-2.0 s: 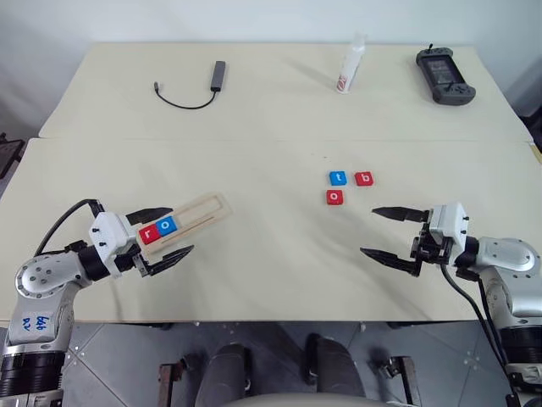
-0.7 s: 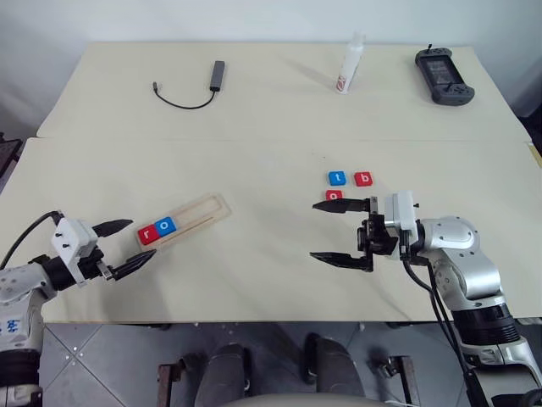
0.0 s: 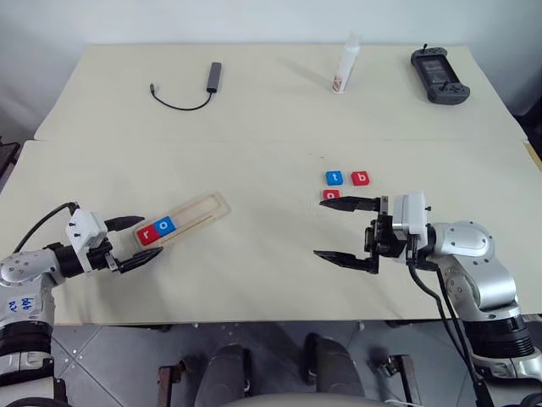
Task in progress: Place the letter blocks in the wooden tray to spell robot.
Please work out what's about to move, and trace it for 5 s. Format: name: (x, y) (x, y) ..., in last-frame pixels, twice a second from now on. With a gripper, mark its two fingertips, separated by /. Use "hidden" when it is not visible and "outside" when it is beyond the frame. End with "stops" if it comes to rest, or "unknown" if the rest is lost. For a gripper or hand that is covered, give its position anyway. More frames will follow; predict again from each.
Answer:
wooden tray: (183, 223) (185, 222) (215, 223) (270, 233) (284, 245) (282, 244) (280, 244) stops
red r block: (148, 234) (151, 233) (180, 231) (234, 232) (249, 240) (248, 240) (245, 241) stops
blue o block: (165, 226) (167, 225) (197, 224) (252, 230) (266, 241) (265, 241) (263, 241) stops
red b block: (360, 178) (362, 179) (364, 179) (368, 180) (369, 180) (367, 180) (364, 178) (362, 177) (362, 177) (362, 174) (373, 193)
left gripper: (146, 219)/(163, 248) (147, 222)/(166, 252) (180, 218)/(191, 248) (237, 218)/(239, 252) (242, 223)/(244, 258) (215, 215)/(222, 254) (217, 219)/(231, 257) (215, 217)/(234, 253) (216, 216)/(235, 252) (224, 211)/(241, 250) (238, 212)/(252, 253)
right gripper: (318, 203)/(313, 251) (322, 200)/(314, 248) (338, 206)/(329, 252) (374, 222)/(359, 265) (414, 232)/(390, 269) (463, 230)/(426, 255) (389, 175)/(362, 198) (368, 168)/(344, 190) (369, 168)/(349, 181) (369, 172)/(355, 180) (386, 189)/(369, 201)

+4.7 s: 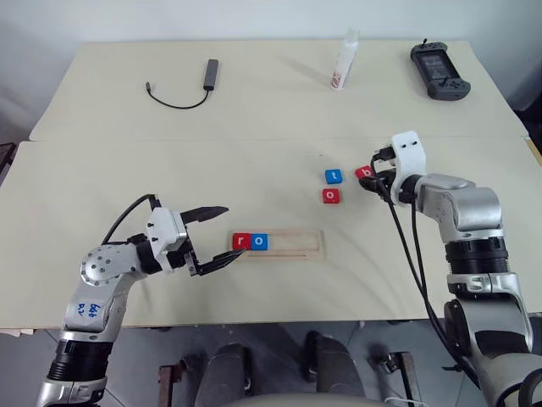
red b block: (364, 173) (379, 206) (393, 239) (387, 241) (376, 235) (324, 232) (281, 240) (277, 241) stops
left gripper: (229, 209)/(246, 249) (244, 214)/(256, 256) (259, 220)/(266, 263) (254, 222)/(262, 265) (246, 222)/(258, 264) (233, 227)/(248, 268) (222, 234)/(238, 273) (221, 233)/(239, 271) (227, 223)/(243, 261) (234, 212)/(249, 250) (234, 216)/(250, 253)
right gripper: (372, 173)/(359, 181) (396, 199)/(375, 215) (420, 225)/(391, 248) (402, 230)/(387, 258) (377, 225)/(372, 246) (320, 222)/(320, 242) (277, 226)/(276, 251) (301, 215)/(294, 251) (387, 215)/(365, 246) (425, 201)/(395, 228) (375, 167)/(351, 191)

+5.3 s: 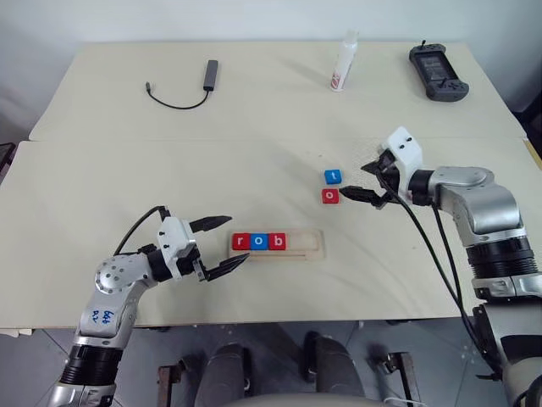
red o block: (330, 196) (330, 196) (341, 197) (361, 210) (370, 236) (369, 240) (366, 239) (317, 235) (296, 236) (296, 241) (301, 242)
left gripper: (233, 218)/(250, 254) (230, 217)/(249, 253) (237, 217)/(254, 254) (250, 216)/(264, 255) (258, 218)/(268, 258) (254, 219)/(264, 259) (243, 221)/(256, 262) (236, 226)/(250, 266) (235, 228)/(250, 268) stops
right gripper: (360, 168)/(339, 190) (346, 181)/(324, 192) (347, 195)/(331, 202) (375, 204)/(356, 215) (398, 221)/(368, 236) (382, 226)/(372, 260) (373, 229)/(370, 250) (322, 226)/(322, 245) (300, 227)/(300, 246) (301, 221)/(302, 259) (362, 209)/(348, 242)

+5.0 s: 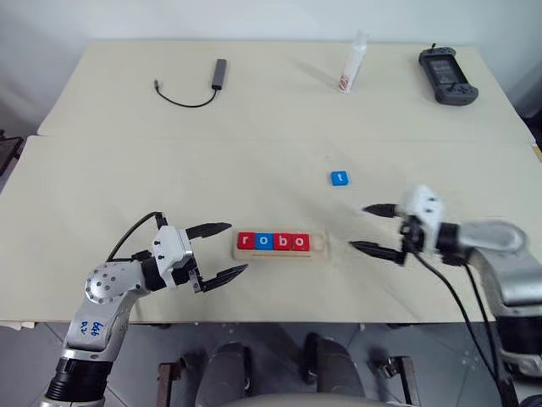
blue t block: (340, 178) (332, 177) (328, 176) (331, 177) (341, 185) (374, 220) (370, 229) (365, 237) (341, 227) (318, 239) (314, 241)
left gripper: (232, 225)/(248, 265) (235, 208)/(250, 247) (235, 213)/(251, 251) (234, 216)/(251, 254) (239, 213)/(255, 252) (257, 217)/(268, 257) (252, 218)/(264, 258) (248, 218)/(260, 259) (246, 222)/(258, 264) stops
right gripper: (362, 209)/(348, 242) (438, 220)/(409, 246) (375, 167)/(348, 186) (336, 170)/(315, 179) (348, 184)/(334, 190) (381, 218)/(367, 225) (374, 222)/(368, 238) (366, 226)/(368, 252) (346, 218)/(346, 237) (322, 229)/(323, 248) (322, 233)/(322, 248)

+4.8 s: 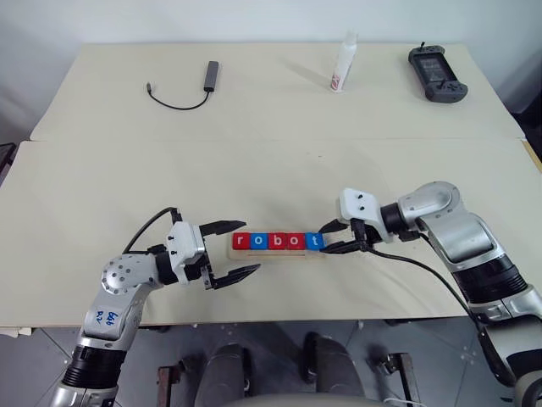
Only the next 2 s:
left gripper: (246, 223)/(261, 265) (246, 222)/(260, 264) (245, 222)/(260, 263) (237, 221)/(253, 262) (218, 220)/(235, 260)
right gripper: (318, 231)/(319, 250) (327, 235)/(327, 244) (326, 239)/(326, 242) (332, 232)/(332, 242) (353, 224)/(350, 249)

